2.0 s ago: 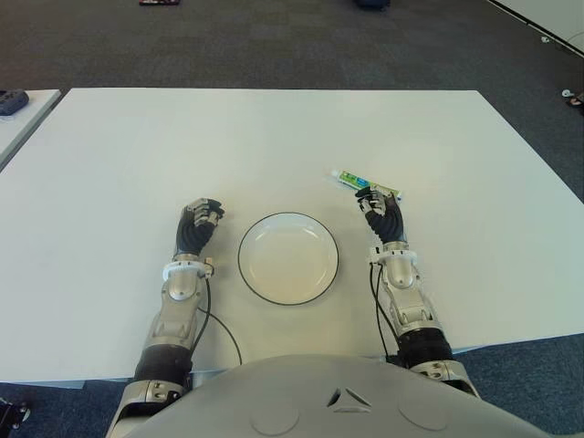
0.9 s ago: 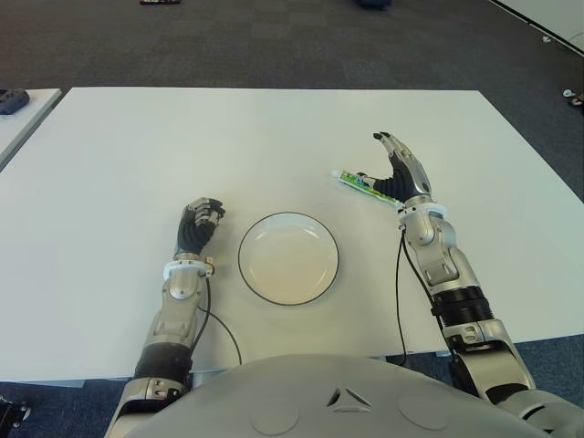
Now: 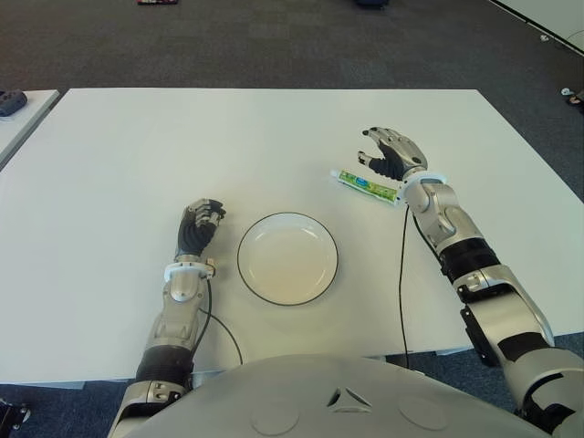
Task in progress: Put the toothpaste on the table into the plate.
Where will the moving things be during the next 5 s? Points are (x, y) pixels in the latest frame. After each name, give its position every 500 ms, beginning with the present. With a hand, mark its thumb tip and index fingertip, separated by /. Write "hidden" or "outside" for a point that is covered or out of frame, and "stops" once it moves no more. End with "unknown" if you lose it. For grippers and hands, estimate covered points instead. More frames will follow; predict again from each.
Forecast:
right robot hand: (360, 152)/(363, 132) (360, 155)/(363, 137) (358, 162)/(361, 146) (354, 174)/(358, 158) (350, 184)/(355, 167) (346, 191)/(353, 171) (343, 196)/(350, 174) (343, 192)/(344, 171) (353, 189)/(352, 175) stops

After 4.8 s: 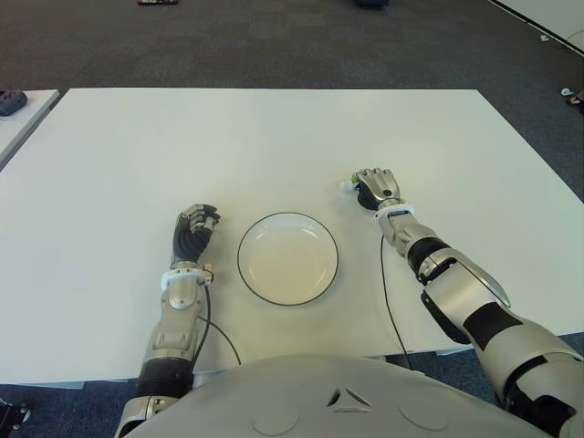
green toothpaste tube: (371, 189) (371, 189) (376, 178) (372, 151) (357, 156) (338, 174) (321, 202) (313, 220) (308, 229) (309, 234) (309, 236)
right robot hand: (356, 186)/(353, 177) (356, 186)/(353, 177) (360, 175)/(359, 165) (360, 149)/(359, 135) (343, 155)/(341, 137) (322, 178)/(314, 161) (307, 212)/(293, 199) (302, 232)/(286, 222) (297, 241)/(282, 233) (301, 249)/(274, 221) (302, 252)/(270, 211)

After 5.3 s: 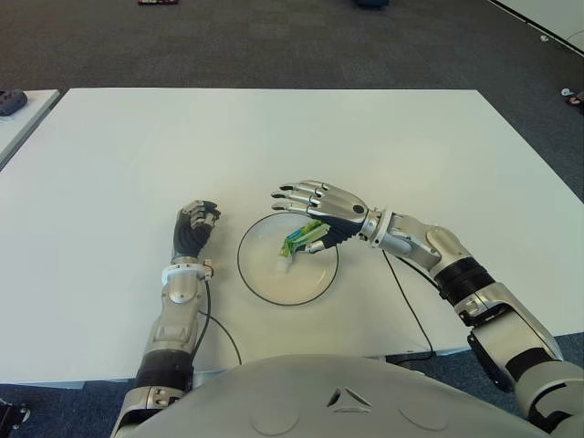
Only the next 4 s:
left robot hand: (210, 216)/(219, 214) (211, 215)/(220, 213) (212, 213)/(221, 210) (212, 211)/(221, 208) (212, 207)/(221, 203) stops
right robot hand: (300, 249)/(272, 207) (307, 232)/(284, 178) (317, 204)/(330, 139) (333, 187)/(352, 141) (349, 183)/(357, 155) (365, 180)/(361, 169) (365, 187)/(359, 181) (361, 193)/(355, 188) (359, 202)/(353, 198)

